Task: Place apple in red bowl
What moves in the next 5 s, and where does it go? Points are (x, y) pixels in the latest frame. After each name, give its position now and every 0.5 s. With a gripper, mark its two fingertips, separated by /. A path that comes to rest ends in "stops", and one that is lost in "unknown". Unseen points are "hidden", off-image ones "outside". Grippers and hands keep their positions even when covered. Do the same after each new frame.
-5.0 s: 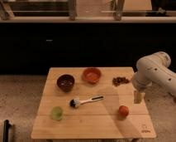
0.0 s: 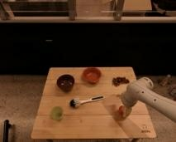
red apple: (124, 111) (122, 108) (121, 104) (119, 101) (118, 98) (116, 94) (115, 91) (113, 88) (111, 84) (110, 81) (108, 78)
robot's right gripper: (124, 114)/(117, 96) (123, 115)/(116, 96) (123, 114)/(116, 97) (122, 112)/(117, 100) (121, 106)/(119, 103) (120, 100)/(119, 98) (119, 95)/(118, 93) (116, 89)/(115, 87) (112, 84)/(111, 82) (108, 81)/(107, 79) (106, 78)/(105, 76)

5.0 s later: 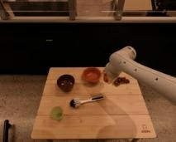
red apple: (108, 78) (107, 77) (106, 76) (104, 75) (103, 74) (101, 73) (100, 72) (99, 71) (97, 70) (96, 69) (95, 68)
robot's right gripper: (106, 78)/(105, 76) (104, 75)/(103, 73) (102, 73)/(101, 71) (101, 71)/(100, 69) (99, 69)/(98, 68) (98, 68)/(96, 67) (96, 67)/(95, 66) (95, 67)/(94, 65) (94, 67)/(93, 65) stops

